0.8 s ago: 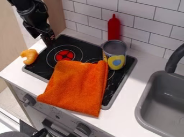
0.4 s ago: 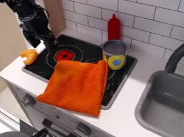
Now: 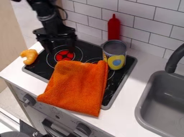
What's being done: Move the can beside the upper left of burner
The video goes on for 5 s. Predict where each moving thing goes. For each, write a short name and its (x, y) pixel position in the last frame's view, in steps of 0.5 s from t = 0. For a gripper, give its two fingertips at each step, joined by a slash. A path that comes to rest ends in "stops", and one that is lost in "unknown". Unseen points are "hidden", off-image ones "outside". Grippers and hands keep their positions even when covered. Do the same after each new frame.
can with yellow label: (114, 55) (114, 55) (114, 55) (115, 54) (114, 53) (105, 50) (91, 47) (81, 44) (76, 43) stops
black robot gripper: (50, 53)/(72, 52) (73, 57)/(98, 54) (95, 63)/(120, 58) (108, 65)/(130, 58) (111, 63)/(131, 55) (105, 59)/(123, 49) (92, 56)/(108, 46) (81, 54)/(98, 45) (82, 56)/(100, 50) (83, 59)/(103, 59) (74, 60)/(96, 65)

